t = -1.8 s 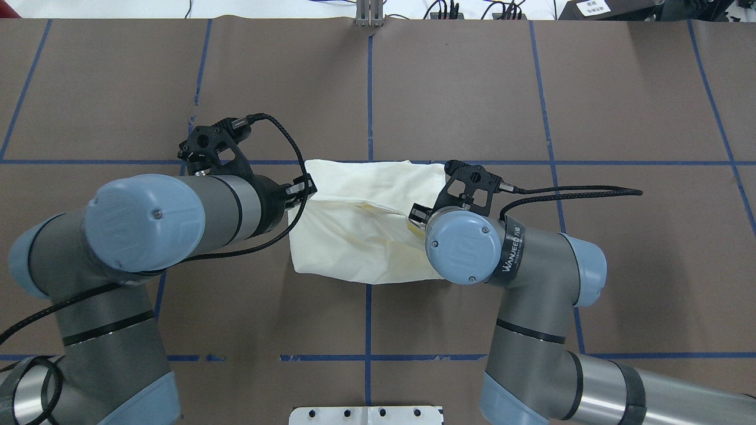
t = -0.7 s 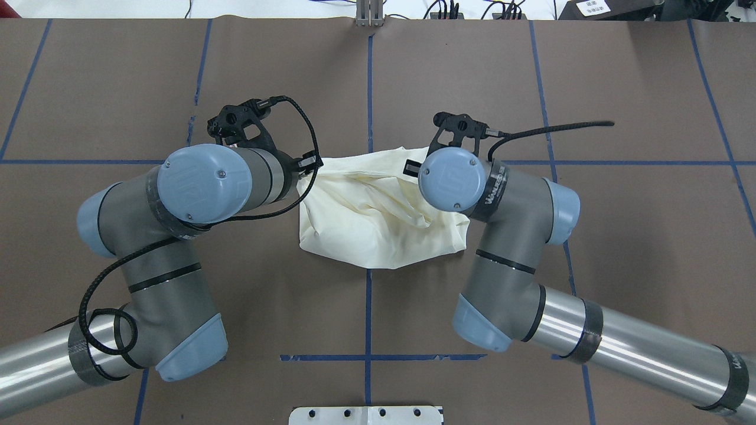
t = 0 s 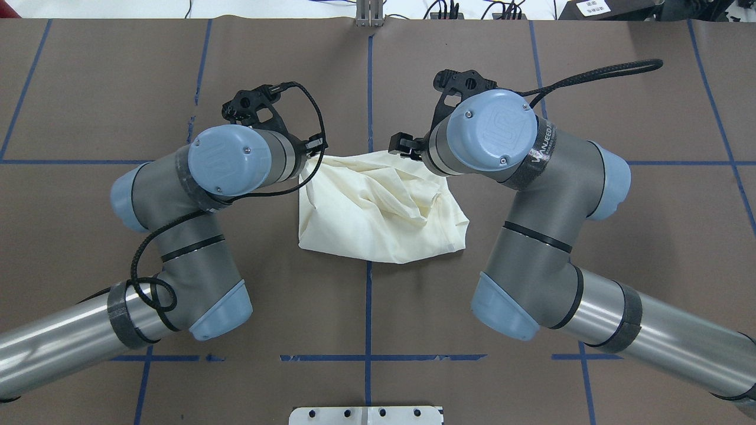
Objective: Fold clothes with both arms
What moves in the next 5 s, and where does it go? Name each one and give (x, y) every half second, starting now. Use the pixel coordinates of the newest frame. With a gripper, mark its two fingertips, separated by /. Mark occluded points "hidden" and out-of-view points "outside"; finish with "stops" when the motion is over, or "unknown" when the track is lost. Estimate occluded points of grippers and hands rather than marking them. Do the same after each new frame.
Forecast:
cream cloth garment: (379, 208) (371, 198) (367, 194) (365, 192) (365, 192) (365, 192) (365, 192) (367, 189) (372, 179) stops
robot's left gripper: (303, 155)/(305, 154) (297, 137)/(299, 136) (282, 136)/(303, 132) (226, 115)/(269, 117) (220, 114)/(263, 117) (219, 115)/(262, 117) (216, 116)/(259, 119) (214, 119)/(257, 121) (215, 122)/(258, 123) (231, 136)/(273, 137) (282, 173)/(316, 168)
robot's right gripper: (405, 153)/(452, 164) (405, 157)/(453, 167) (396, 168)/(443, 177) (390, 184)/(431, 190) (390, 195)/(420, 199) (395, 200)/(408, 201) (401, 185)/(404, 186) (414, 141)/(416, 141) (424, 128)/(427, 128) (402, 99)/(441, 104) (412, 90)/(457, 95)

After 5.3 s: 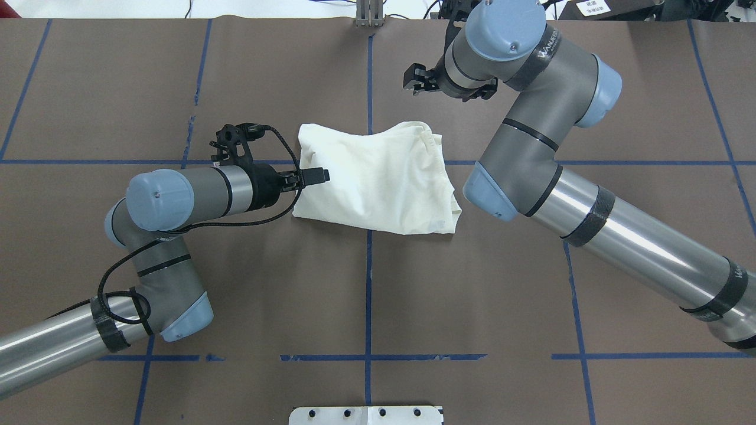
cream cloth garment: (373, 178) (373, 178) (373, 178) (372, 179) (362, 184) (355, 188) stops
robot's left gripper: (295, 180)/(326, 175) (300, 181)/(329, 176) (308, 184)/(329, 181) (314, 189)/(315, 189) (295, 199)/(297, 199) (283, 206)/(285, 205) (269, 205)/(289, 203) (281, 193)/(306, 183) (281, 205)/(307, 193) (275, 210)/(301, 199) (280, 205)/(306, 194)

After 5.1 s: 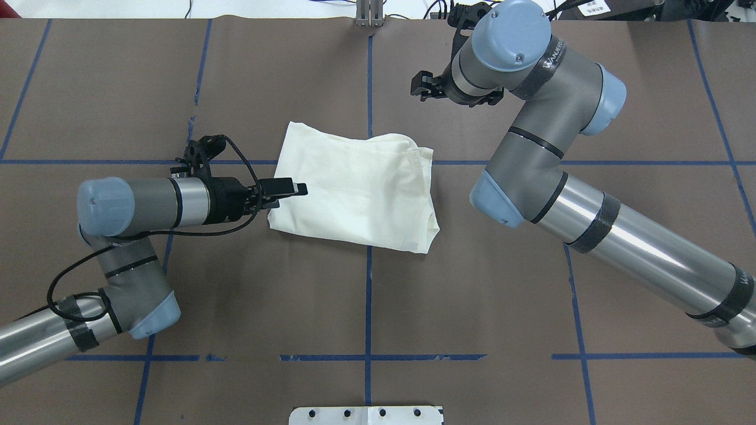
robot's left gripper: (279, 201)/(305, 190) (230, 172)/(255, 164) (218, 173)/(243, 167) (218, 173)/(243, 167) (218, 171)/(243, 165) (211, 164)/(238, 156) (121, 121)/(157, 127) outside outside outside outside
robot's right gripper: (423, 97)/(467, 103) (386, 127)/(431, 132) (380, 165)/(423, 166) (414, 161)/(455, 158) (451, 133)/(492, 126) (472, 91)/(518, 89) (596, 55)/(647, 42) (741, 67)/outside outside outside outside

